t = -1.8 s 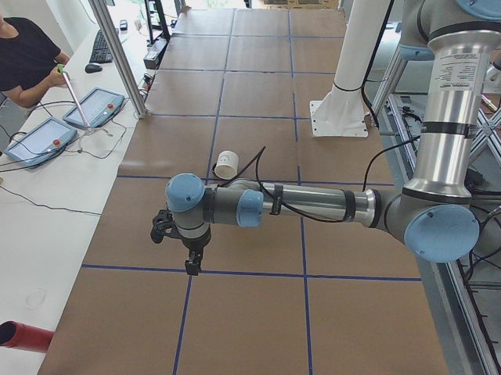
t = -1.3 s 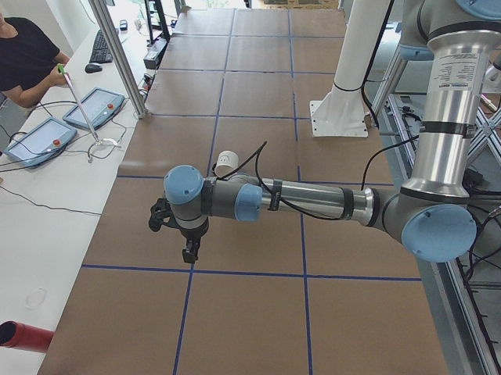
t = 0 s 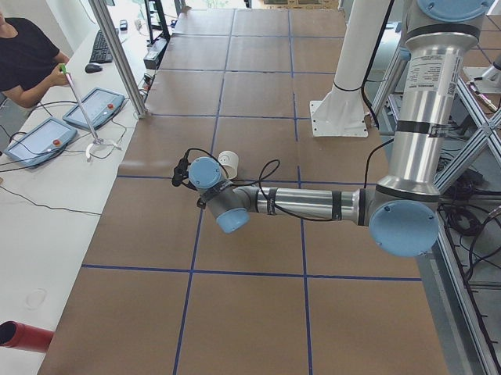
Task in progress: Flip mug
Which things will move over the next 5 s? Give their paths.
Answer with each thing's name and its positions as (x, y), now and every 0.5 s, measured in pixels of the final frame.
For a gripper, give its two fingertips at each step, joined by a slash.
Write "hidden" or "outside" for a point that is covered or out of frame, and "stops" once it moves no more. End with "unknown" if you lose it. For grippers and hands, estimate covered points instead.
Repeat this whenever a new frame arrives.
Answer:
white mug with black handle: (226, 165) (226, 165) (226, 165) (226, 165) (226, 165) (227, 163) (229, 155) (231, 144) (233, 138) hidden hidden
robot's left gripper: (205, 200)/(213, 177) (214, 186)/(219, 164) (221, 171)/(221, 149) (221, 171)/(220, 150) (223, 172)/(220, 152) (225, 170)/(222, 152) (226, 161)/(225, 155) (232, 145)/(232, 144) (234, 127)/(233, 126) (231, 113)/(230, 111) (226, 98)/(226, 97)

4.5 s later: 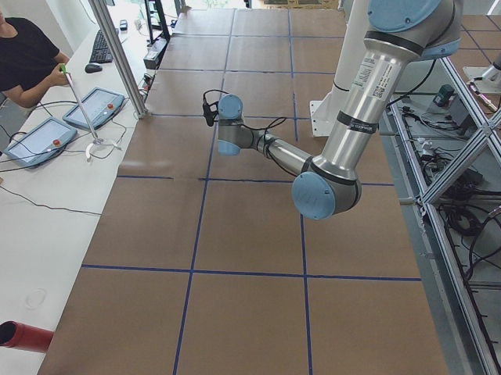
white mug with black handle: hidden hidden hidden (234, 100) (239, 103) (245, 107) (246, 108) stops
robot's left gripper: (231, 113)/(230, 112) (226, 98)/(226, 97) (226, 90)/(226, 89) (236, 93)/(236, 92) (242, 97)/(243, 96) (247, 101)/(247, 100) (249, 102)/(249, 101) (251, 104)/(252, 102) (250, 102)/(253, 93) (237, 98)/(243, 87) (223, 105)/(232, 94)

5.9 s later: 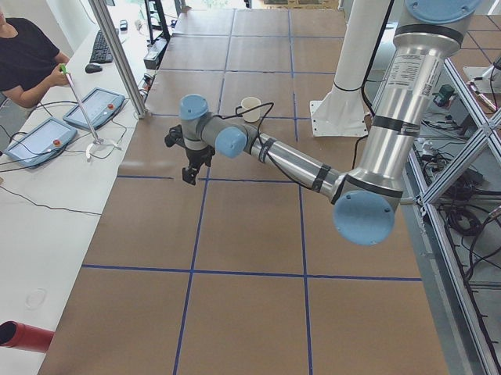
robot's left gripper: (193, 183)/(207, 167) (188, 254)/(202, 231) (195, 280)/(207, 254) (201, 282)/(211, 255) (211, 282)/(221, 254) (214, 283)/(223, 255) stops

